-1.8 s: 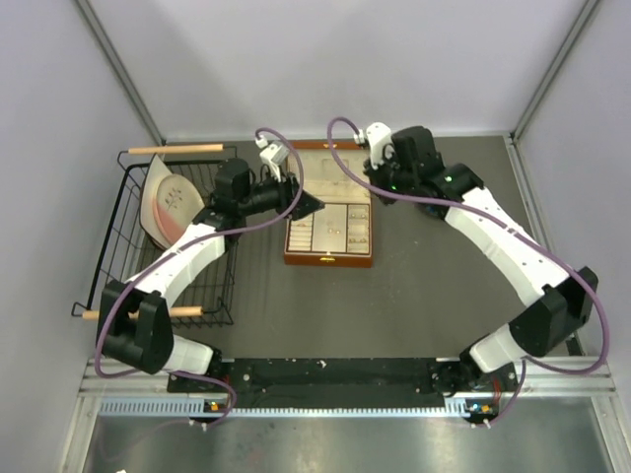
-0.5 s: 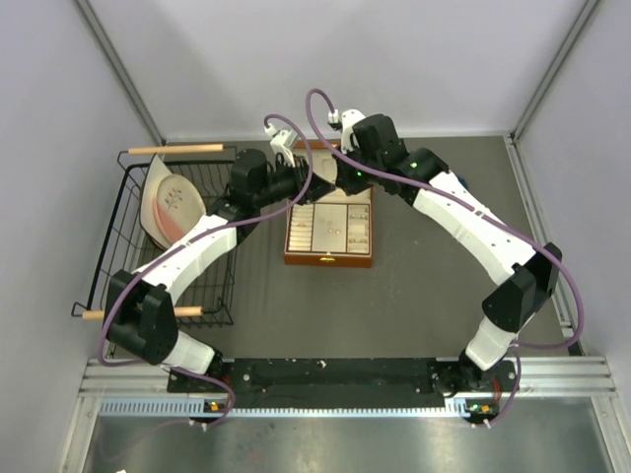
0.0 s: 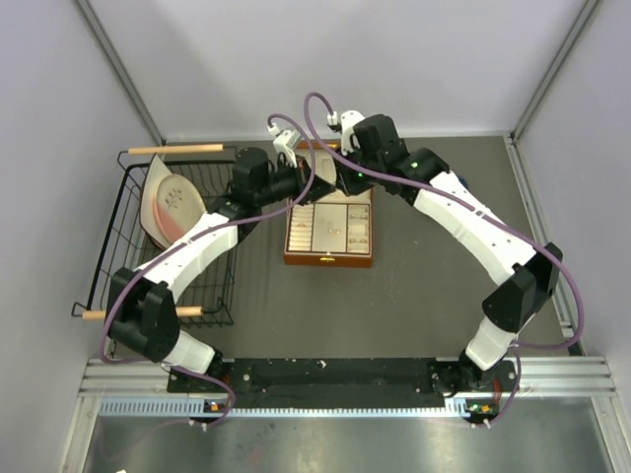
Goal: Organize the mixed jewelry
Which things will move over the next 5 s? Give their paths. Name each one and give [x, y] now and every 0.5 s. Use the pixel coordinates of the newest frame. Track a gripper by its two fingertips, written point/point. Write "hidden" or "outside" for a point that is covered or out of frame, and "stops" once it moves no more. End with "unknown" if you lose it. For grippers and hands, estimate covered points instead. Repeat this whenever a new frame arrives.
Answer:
robot's left gripper: [335, 188]/[335, 188] [330, 197]/[330, 197] [330, 209]/[330, 209] [331, 210]/[331, 210] [331, 211]/[331, 211] [278, 184]/[284, 193] [215, 179]/[223, 183] [201, 180]/[210, 183] stops
robot's right gripper: [337, 185]/[342, 182] [352, 180]/[363, 171] [340, 203]/[347, 193] [334, 208]/[339, 200] [333, 208]/[333, 207] [332, 193]/[332, 193] [310, 218]/[311, 217] [302, 223]/[302, 222] [301, 232]/[301, 231] stops

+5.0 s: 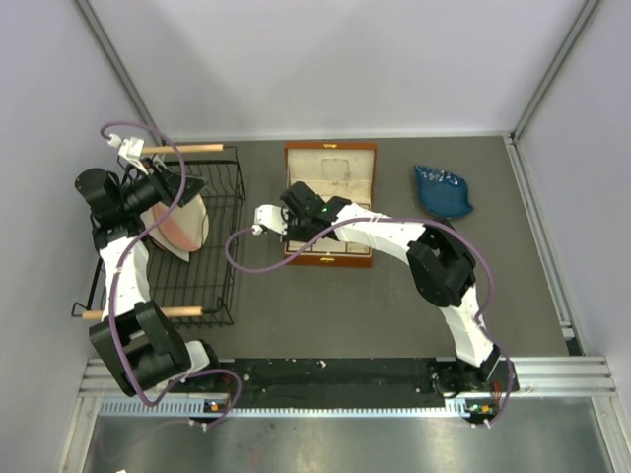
brown jewelry box: [329, 204] [329, 204] [329, 204] [329, 204] [329, 204] [329, 204] [329, 204] [329, 205] [328, 209] [328, 217] [328, 231]
robot's left gripper: [201, 176]/[208, 179] [199, 176]/[207, 179] [199, 175]/[206, 178] [211, 160]/[219, 164] [236, 150]/[244, 154] [237, 153]/[245, 155] [238, 154]/[246, 156] [239, 154]/[247, 157] [239, 155]/[247, 158] [241, 161]/[248, 163] [242, 168]/[250, 170]
robot's right gripper: [301, 234]/[301, 234] [301, 235]/[301, 233] [303, 231]/[304, 222] [326, 198]/[337, 178] [371, 163]/[400, 141] [363, 168]/[388, 149] [354, 168]/[376, 148] [352, 173]/[371, 153] [353, 182]/[372, 162] [353, 201]/[370, 178] [353, 220]/[370, 194]

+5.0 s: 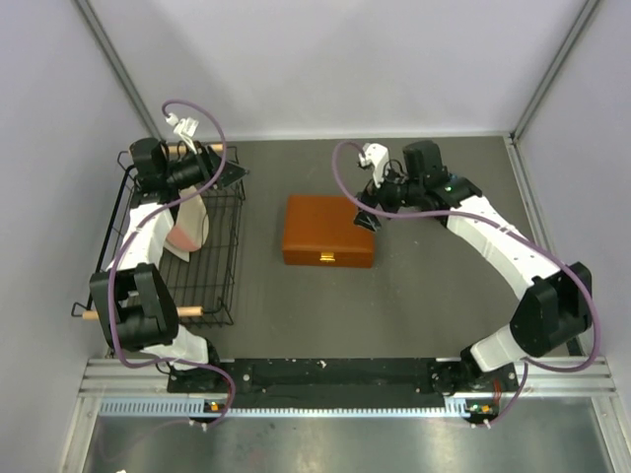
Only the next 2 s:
robot's left gripper: [242, 168]/[250, 170] [244, 169]/[252, 172] [242, 171]/[251, 174] [221, 156]/[243, 166] [205, 127]/[238, 138]
robot's right gripper: [354, 221]/[370, 195] [327, 238]/[343, 210] [326, 237]/[343, 209] [350, 191]/[379, 164] [431, 119]/[478, 111]

